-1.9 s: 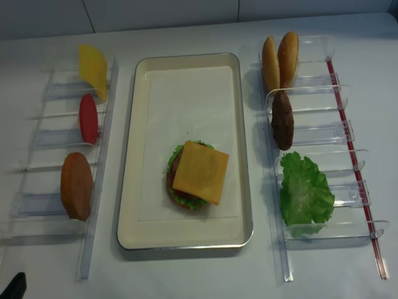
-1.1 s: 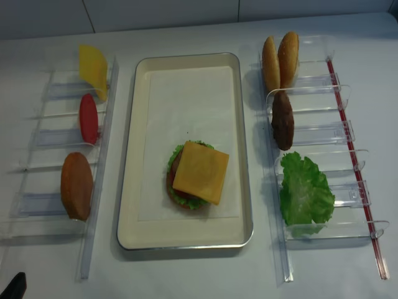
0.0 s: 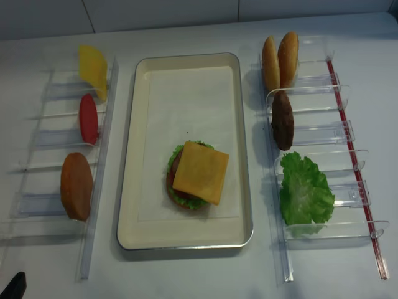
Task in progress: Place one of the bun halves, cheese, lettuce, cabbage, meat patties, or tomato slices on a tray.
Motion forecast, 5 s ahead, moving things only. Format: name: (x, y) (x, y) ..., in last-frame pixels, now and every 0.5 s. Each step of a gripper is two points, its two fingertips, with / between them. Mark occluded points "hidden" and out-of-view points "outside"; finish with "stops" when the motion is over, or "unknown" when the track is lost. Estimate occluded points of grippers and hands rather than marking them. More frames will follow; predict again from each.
sesame bun top: (271, 65) (271, 65) (271, 65) (271, 65) (271, 65) (271, 65) (270, 54) (268, 21) (274, 7) (296, 96) (250, 123)
right gripper: outside outside outside (258, 37)/(283, 27) (257, 53)/(281, 44) (259, 60)/(279, 52) (260, 48)/(278, 41) (257, 13)/(277, 6) outside (287, 81)/(307, 79) (244, 103)/(262, 106)

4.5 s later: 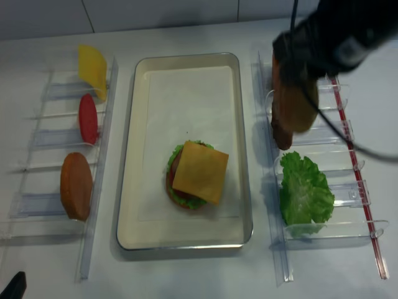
sesame bun top: (297, 100) (248, 124) (199, 147) (186, 155) (188, 159) (188, 161) (192, 161) stops
right gripper: (287, 81)/(307, 79) (242, 104)/(260, 107) (197, 126)/(213, 134) (186, 133)/(202, 143) (187, 139)/(203, 148) (187, 141)/(203, 150) (192, 121)/(208, 141) (197, 124)/(213, 144) (205, 114)/(222, 132) (220, 115)/(242, 121) (253, 83)/(283, 78)

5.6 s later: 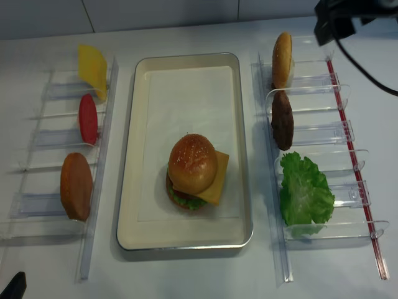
right gripper: (320, 41)/(363, 22) (358, 76)/(389, 83) (377, 184)/(387, 199) (389, 246)/(392, 261) (393, 256)/(395, 270) (396, 265)/(397, 278) (396, 264)/(397, 278) outside outside outside outside

